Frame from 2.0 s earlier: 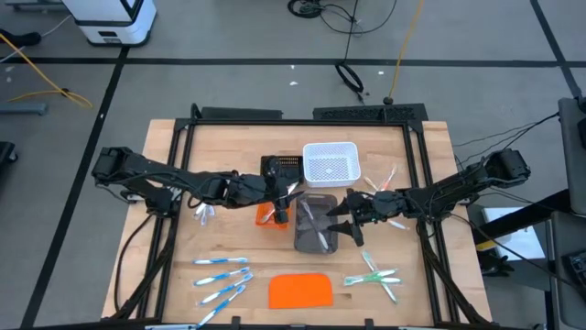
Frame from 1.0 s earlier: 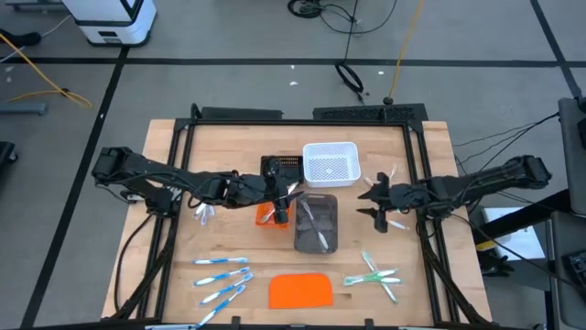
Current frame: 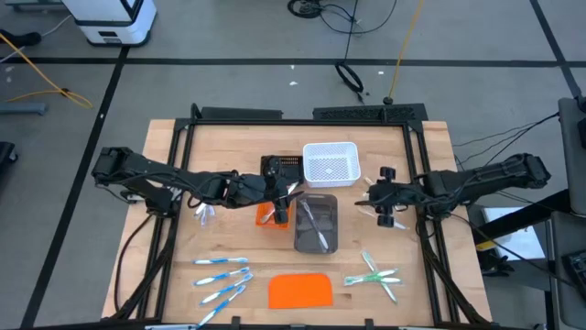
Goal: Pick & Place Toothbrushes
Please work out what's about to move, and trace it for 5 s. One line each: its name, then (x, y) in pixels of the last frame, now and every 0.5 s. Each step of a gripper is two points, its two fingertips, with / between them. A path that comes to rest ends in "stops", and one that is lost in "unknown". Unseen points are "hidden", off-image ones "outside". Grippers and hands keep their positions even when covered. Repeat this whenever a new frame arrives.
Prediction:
pink and white toothbrush: (385, 185) (385, 185) (385, 185) (385, 185) (385, 185) (385, 185) (385, 185) hidden (375, 171) (367, 168) (360, 168)
robot's right gripper: (367, 202)/(368, 192) (377, 202)/(377, 193) (385, 199)/(384, 190) (382, 202)/(380, 193) (380, 197)/(379, 192) (380, 193)/(380, 192) (377, 179)/(377, 179) (363, 166)/(363, 166) (345, 160)/(345, 160) stops

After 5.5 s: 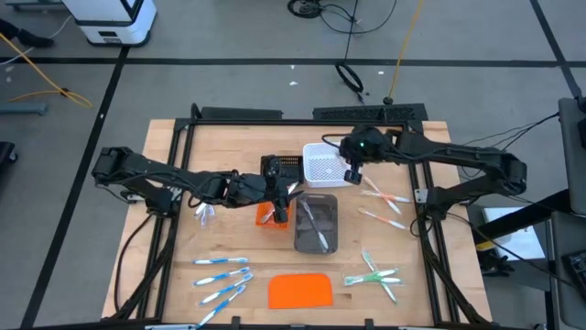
pink and white toothbrush: (353, 168) (346, 165) (345, 166) (328, 171) stops
robot's left gripper: (301, 177)/(304, 190) (301, 177)/(304, 190) (301, 177)/(304, 190) (298, 179)/(300, 192) (281, 174)/(285, 186) (256, 171)/(263, 181) (234, 170)/(242, 178) (218, 177)/(225, 184) (219, 174)/(227, 181) (221, 175)/(229, 182) (213, 182)/(221, 189)
robot's right gripper: (341, 155)/(341, 155) (337, 159)/(337, 159) (336, 159)/(337, 156) (335, 161)/(337, 153) (328, 172)/(329, 164) (322, 188)/(322, 180) (323, 206)/(321, 197) (325, 217)/(323, 208) stops

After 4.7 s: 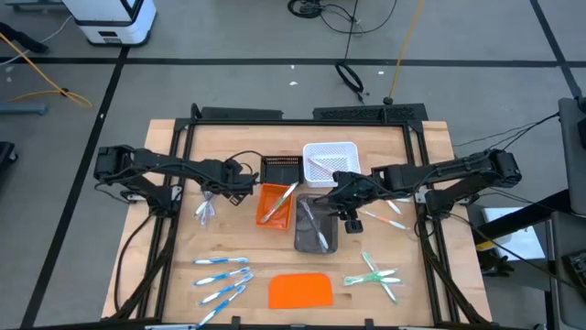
purple and white toothbrush: (205, 198) (206, 198) (207, 198) (210, 197) (213, 194) (226, 182) (270, 186) (289, 191) (299, 194) (303, 199) (305, 201)
robot's left gripper: (218, 179)/(226, 186) (214, 184)/(222, 191) (214, 189)/(222, 196) (219, 193)/(219, 193) (223, 187)/(223, 188) (246, 175)/(246, 175) (278, 186)/(278, 186) (292, 192)/(292, 193) (299, 196)/(299, 196) (304, 200)/(304, 200) (304, 197)/(304, 197)
robot's right gripper: (329, 215)/(327, 206) (329, 215)/(327, 206) (329, 215)/(327, 206) (328, 215)/(326, 206) (328, 215)/(326, 206) (328, 215)/(326, 206) (322, 210)/(321, 201) (311, 206)/(310, 197) (302, 202)/(301, 192) (301, 197)/(300, 187) (302, 195)/(302, 192)

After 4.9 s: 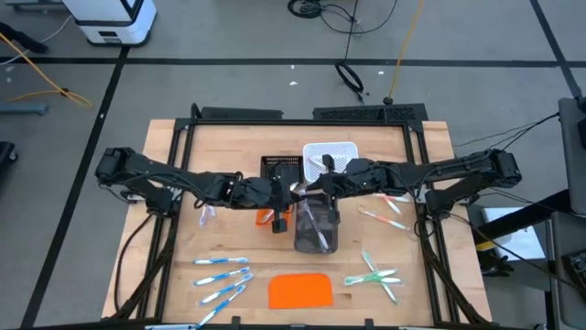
purple and white toothbrush: (304, 201) (307, 203) (315, 210) (319, 225) (320, 227) (315, 225) stops
robot's left gripper: (304, 198)/(304, 198) (302, 195)/(302, 196) (296, 187)/(296, 191) (290, 183)/(291, 192) stops
robot's right gripper: (302, 194)/(301, 191) (304, 196)/(304, 194) (311, 206)/(311, 203) (314, 217)/(314, 215) (319, 220)/(318, 216) (319, 220)/(318, 214) (334, 215)/(334, 209) (365, 213)/(366, 207) stops

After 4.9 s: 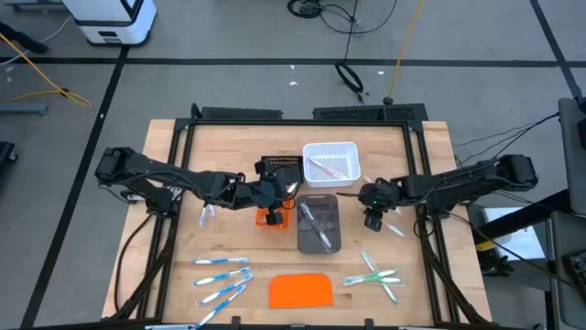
orange and white toothbrush: (382, 222) (383, 218) (374, 213) (353, 199) (343, 191) (338, 188) (338, 187) (338, 186) (336, 180) (331, 171) (315, 153)
robot's left gripper: (290, 183)/(292, 192) (290, 183)/(292, 192) (296, 182)/(298, 191) (303, 180)/(306, 190) (313, 175)/(315, 185) (330, 185)/(330, 194) (339, 185)/(339, 196) (340, 185)/(340, 188) (340, 183)/(340, 183) (333, 169)/(333, 169) (320, 148)/(320, 148)
robot's right gripper: (364, 212)/(366, 206) (362, 210)/(362, 209) (353, 202)/(353, 202) (340, 185)/(340, 184) (336, 179)/(336, 178) (334, 180)/(334, 179) (334, 180)/(334, 179) (334, 180)/(334, 179) (333, 184)/(333, 177) (338, 174)/(339, 166) (342, 175)/(343, 166)

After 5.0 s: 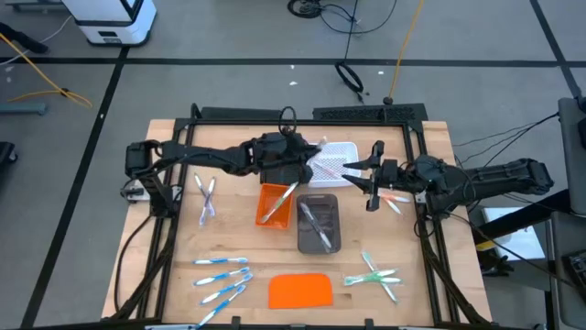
orange and white toothbrush: (315, 153) (316, 155) (316, 157) (316, 159) (325, 163) (332, 165) stops
robot's left gripper: (320, 148)/(320, 148) (318, 144)/(318, 144) (322, 151)/(322, 151) (320, 157)/(321, 158) stops
robot's right gripper: (342, 175)/(343, 166) (342, 176)/(343, 167) (341, 177)/(342, 168) (339, 177)/(340, 169) (339, 177)/(340, 169) (339, 179)/(340, 171) (348, 219)/(347, 212) (361, 257)/(360, 250) (370, 263)/(371, 257) stops

